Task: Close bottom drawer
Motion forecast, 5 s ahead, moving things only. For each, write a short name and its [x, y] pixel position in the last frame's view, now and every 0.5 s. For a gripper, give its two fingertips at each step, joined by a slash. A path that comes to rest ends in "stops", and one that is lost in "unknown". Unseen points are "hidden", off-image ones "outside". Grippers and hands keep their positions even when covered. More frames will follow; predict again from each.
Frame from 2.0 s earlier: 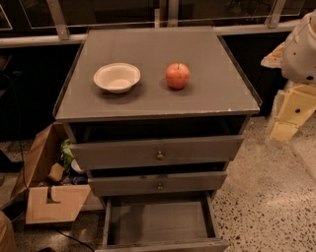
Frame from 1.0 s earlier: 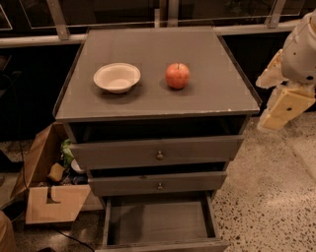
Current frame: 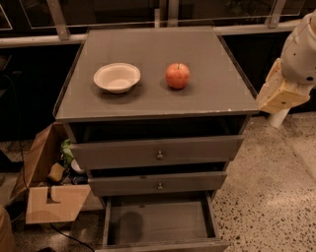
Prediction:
robot gripper with yellow fingers: [256, 102]/[259, 108] [254, 136]/[256, 142] [251, 170]/[253, 177] [249, 172]/[251, 179] [238, 199]/[240, 205] [228, 225]/[230, 231] [224, 231]/[226, 237] [213, 249]/[216, 250] [209, 250]/[212, 250] [206, 250]/[209, 250] [199, 250]/[202, 250]

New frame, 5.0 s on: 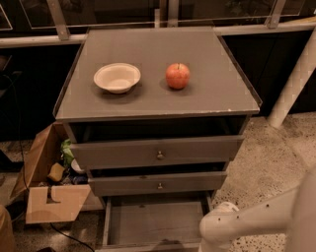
gray wooden bottom drawer: [161, 225] [161, 225] [161, 225] [161, 225] [161, 225] [161, 225] [161, 224] [161, 223] [161, 222] [160, 220] [160, 217]
robot gripper with yellow fingers: [199, 250]/[202, 250] [196, 250]/[199, 250] [196, 250]/[198, 250] [195, 250]/[198, 250] [194, 250]/[197, 250] [193, 250]/[196, 250] [191, 250]/[194, 250] [190, 250]/[193, 250] [191, 250]/[194, 250] [189, 246]/[192, 250] [188, 242]/[191, 246]

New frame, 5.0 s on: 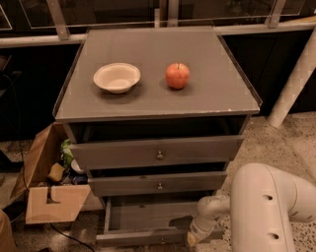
gray wooden bottom drawer: [160, 217] [160, 215] [160, 214] [160, 212] [160, 210] [159, 207] [159, 204] [159, 202] [159, 199] stops
robot gripper with yellow fingers: [188, 242]/[191, 246] [189, 239]/[192, 243] [189, 234]/[192, 238] [188, 231]/[191, 235] [187, 228]/[190, 232] [186, 223]/[189, 227] [187, 218]/[190, 221] [185, 213]/[188, 217] [186, 207]/[189, 211] [187, 205]/[190, 209] [198, 212]/[201, 216]

